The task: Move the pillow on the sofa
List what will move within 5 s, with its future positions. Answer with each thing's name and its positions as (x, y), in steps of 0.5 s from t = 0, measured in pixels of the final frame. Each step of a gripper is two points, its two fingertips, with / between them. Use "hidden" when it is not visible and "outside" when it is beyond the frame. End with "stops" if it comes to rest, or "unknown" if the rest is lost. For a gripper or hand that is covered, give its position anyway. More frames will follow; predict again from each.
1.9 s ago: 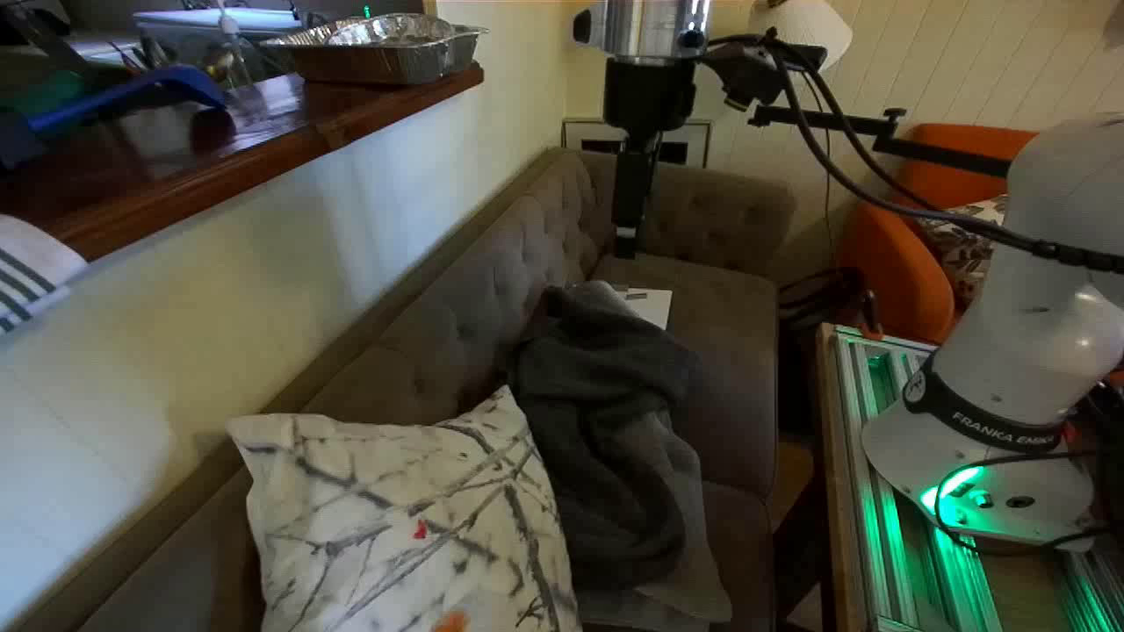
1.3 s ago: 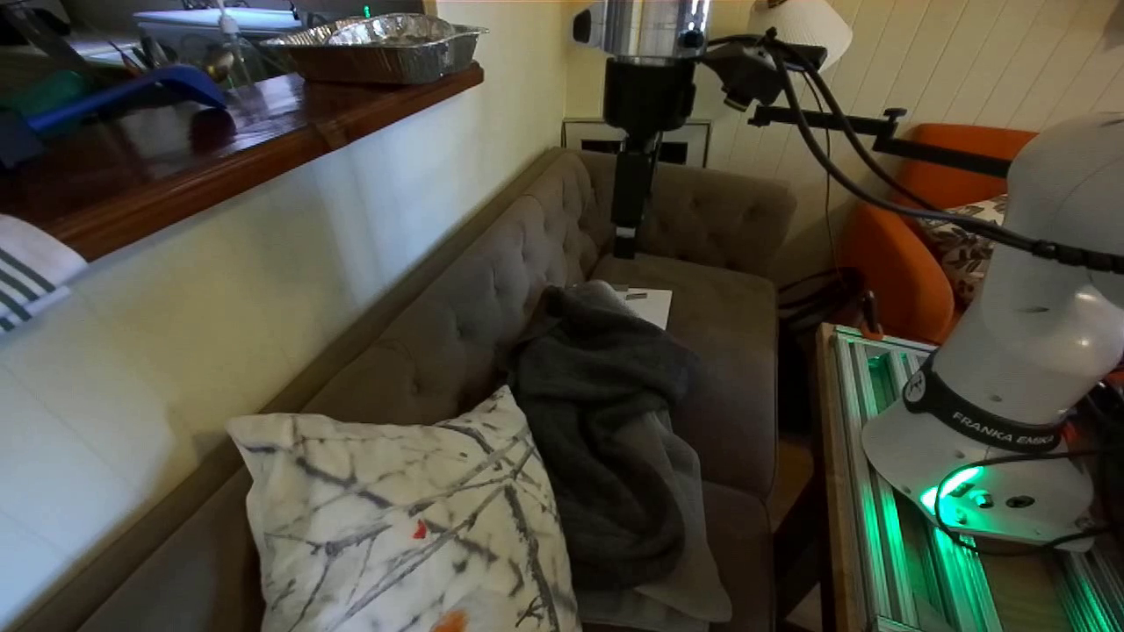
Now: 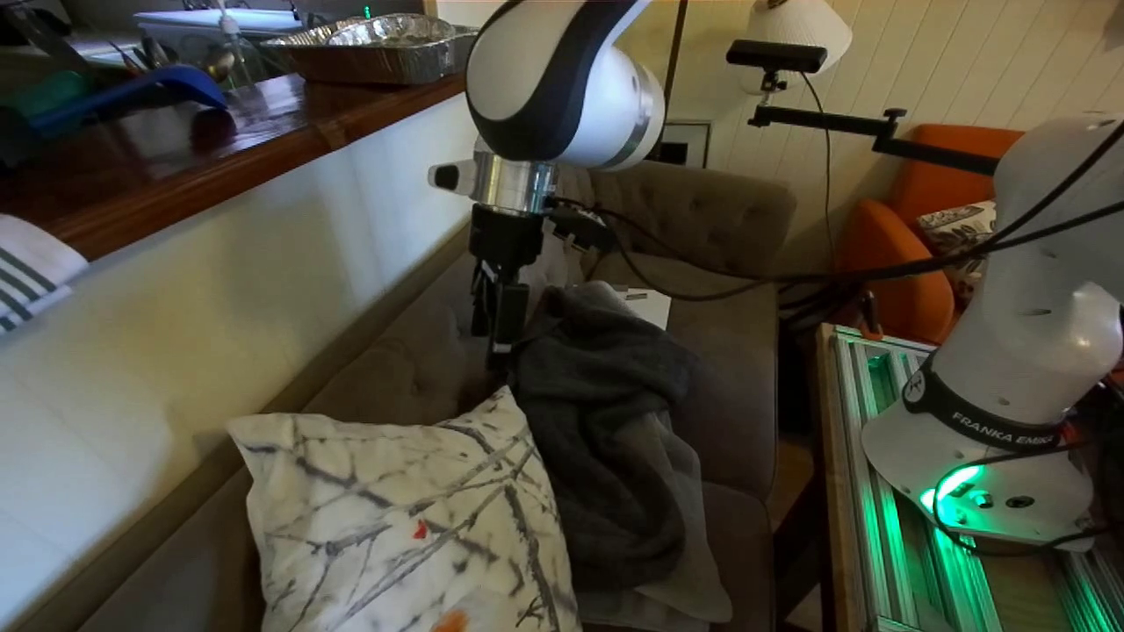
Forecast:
white bird-print pillow: (411, 544) (411, 544) (411, 544) (411, 544) (411, 544) (411, 544) (411, 545) (410, 548) (411, 553) (442, 546) (493, 527)
gripper: (481, 334)/(496, 366) (478, 334)/(492, 366) (509, 335)/(519, 359) (495, 372)/(502, 395) (488, 383)/(494, 406) (504, 377)/(515, 402) (500, 401)/(513, 420) (504, 410)/(508, 416) (521, 414)/(523, 415) (588, 417)/(588, 417) (652, 423)/(651, 423)

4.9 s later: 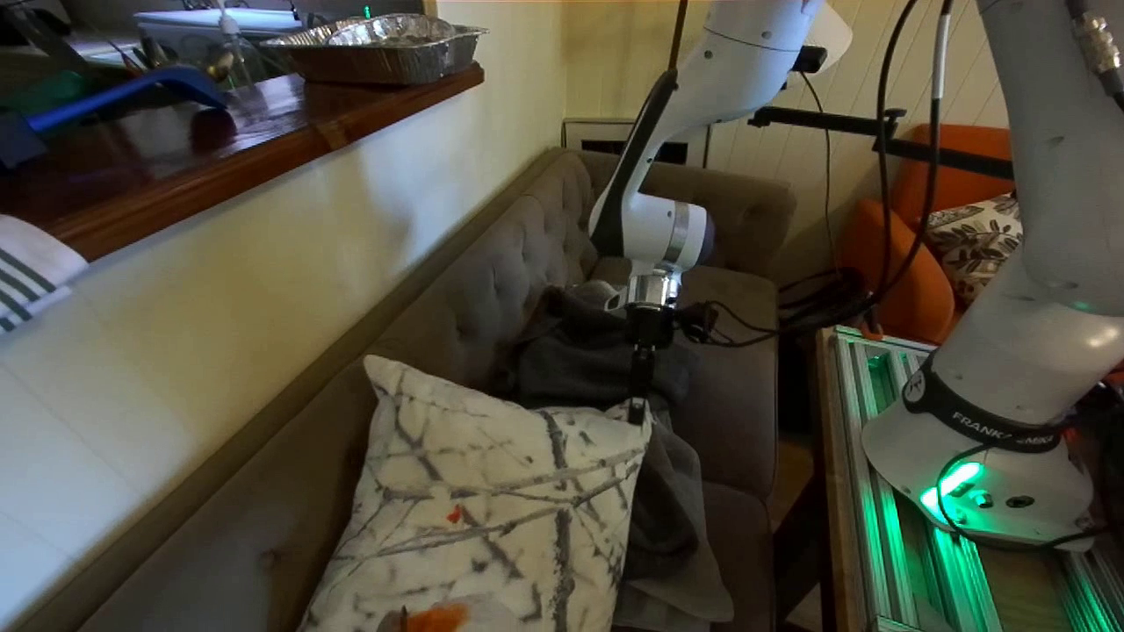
white bird-print pillow: (478, 534) (532, 509) (562, 489) (534, 512) (504, 522) (501, 523) (501, 523) (501, 525) (501, 535) (505, 521) (551, 486)
gripper: (638, 424)/(638, 423) (690, 415)/(688, 415) (715, 405)/(712, 405) (698, 381)/(684, 387) (667, 326)/(642, 347) (592, 271)/(562, 288) (553, 324)/(529, 334) (557, 401)/(547, 412) (553, 430)/(554, 437) (561, 418)/(560, 419) (645, 404)/(644, 405)

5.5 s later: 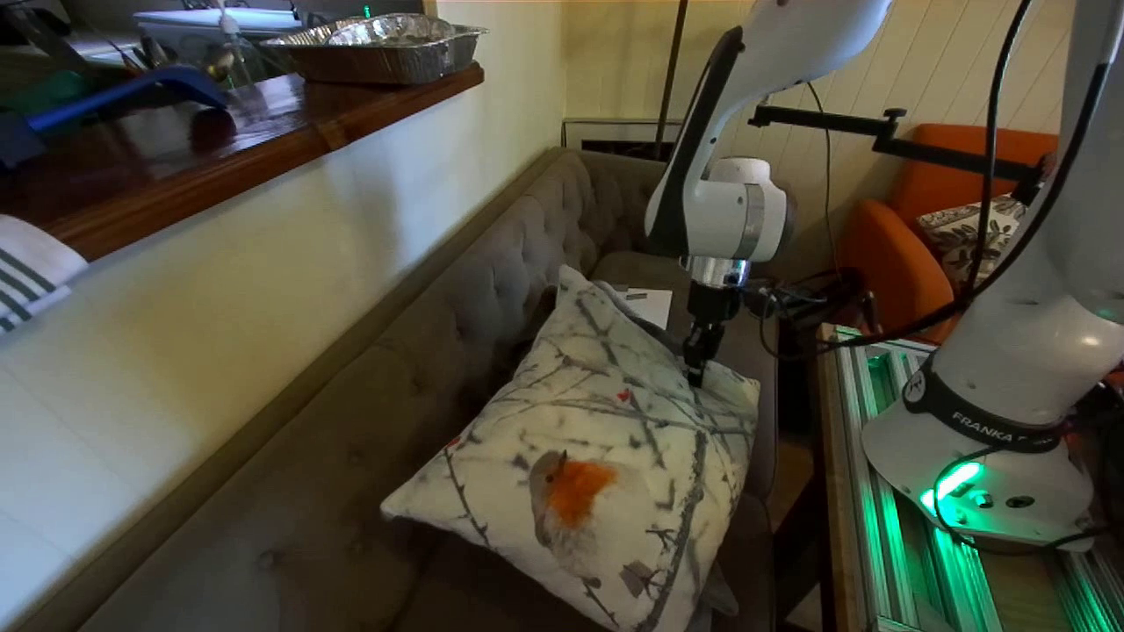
gripper: (697, 382)/(695, 384) (684, 378)/(681, 382) (691, 350)/(688, 354) (733, 312)/(728, 315) (687, 314)/(669, 326) (658, 278)/(628, 299) (590, 296)/(568, 321) (609, 346)/(600, 361) (624, 371)/(622, 376) (601, 377)/(601, 377) (578, 407)/(578, 408)

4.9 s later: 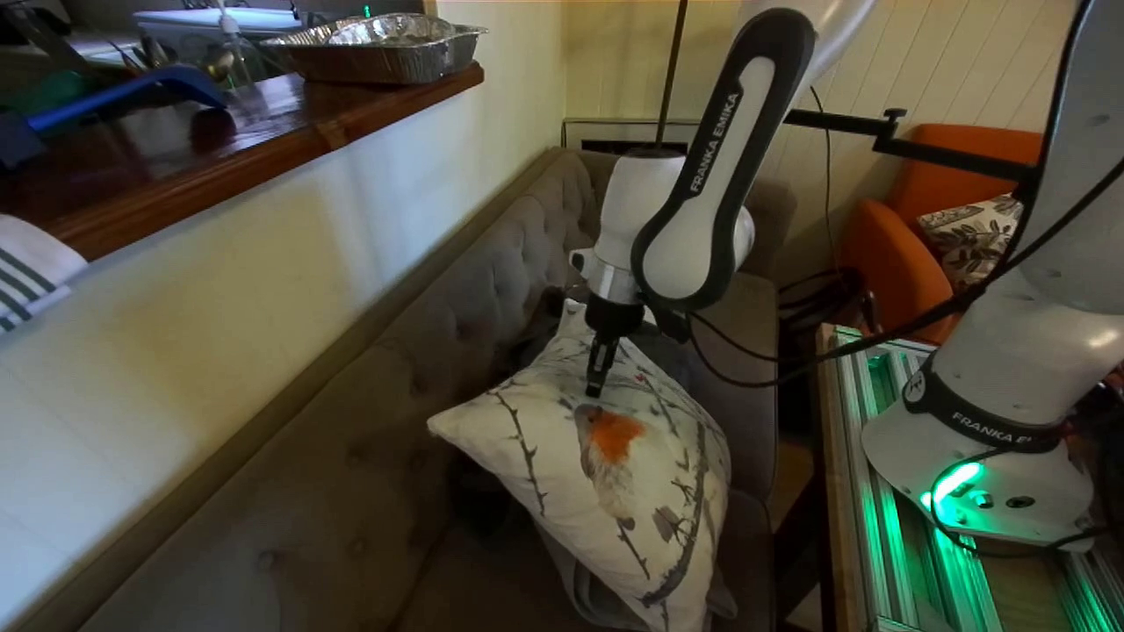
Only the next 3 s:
white bird-print pillow: (602, 460) (577, 471) (551, 483) (559, 477) (566, 471) stops
gripper: (593, 392)/(593, 392) (529, 449)/(529, 449) (512, 466)/(512, 466) (531, 448)/(531, 448) (533, 444)/(533, 444) (559, 393)/(558, 393) (590, 354)/(588, 357)

